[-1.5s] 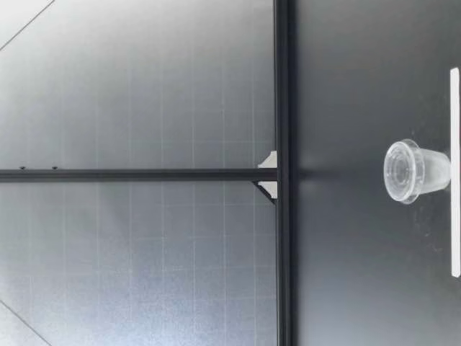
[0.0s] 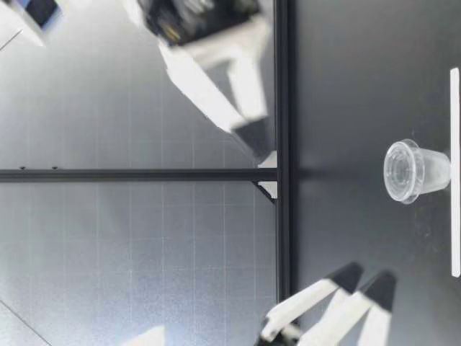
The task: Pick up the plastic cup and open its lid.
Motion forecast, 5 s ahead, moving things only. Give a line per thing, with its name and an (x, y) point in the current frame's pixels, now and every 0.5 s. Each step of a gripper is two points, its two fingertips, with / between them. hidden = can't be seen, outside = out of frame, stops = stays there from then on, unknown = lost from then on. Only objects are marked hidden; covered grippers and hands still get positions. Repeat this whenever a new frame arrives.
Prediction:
clear plastic cup: (422, 172) (422, 172) (422, 172) (416, 173) (411, 173) (415, 171) (389, 171) (356, 171) (322, 171) (256, 181) (181, 193)
clear plastic lid: (403, 172) (403, 172) (403, 172) (404, 169) (407, 163) (415, 157) (388, 158) (352, 161) (316, 164) (244, 176) (163, 190)
robot's left gripper: (334, 276)/(373, 292) (360, 237)/(404, 245) (376, 209)/(424, 212) (387, 194)/(436, 193) (390, 188)/(439, 187) (392, 180)/(440, 178) (399, 179)/(439, 178) (405, 176)/(432, 174) (352, 179)/(371, 176) (206, 193)/(202, 193) (178, 196)/(168, 199)
robot's right gripper: (241, 142)/(241, 142) (329, 159)/(329, 159) (347, 156)/(347, 156) (364, 153)/(364, 153) (389, 143)/(389, 143) (399, 141)/(399, 141) (397, 143)/(397, 143) (395, 146)/(395, 146) (227, 121)/(227, 121) (163, 70)/(146, 82) (187, 112)/(120, 120)

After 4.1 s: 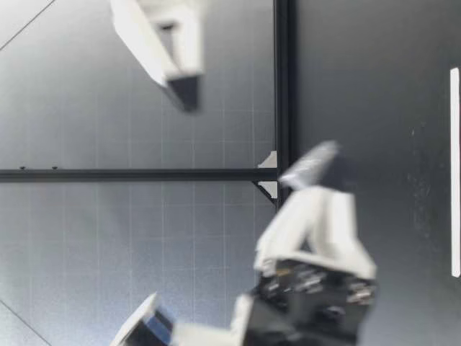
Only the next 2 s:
clear plastic cup: (316, 172) (241, 184) (182, 193) (184, 191) (187, 190)
clear plastic lid: (309, 164) (228, 178) (168, 188) (195, 183) (221, 177)
robot's left gripper: (314, 178)/(328, 174) (187, 196)/(180, 197) (176, 195)/(166, 198) (173, 194)/(163, 197) (180, 194)/(170, 197)
robot's right gripper: (180, 99)/(180, 99) (174, 71)/(140, 90) (181, 121)/(112, 123) (184, 139)/(112, 138) (128, 127)/(58, 117)

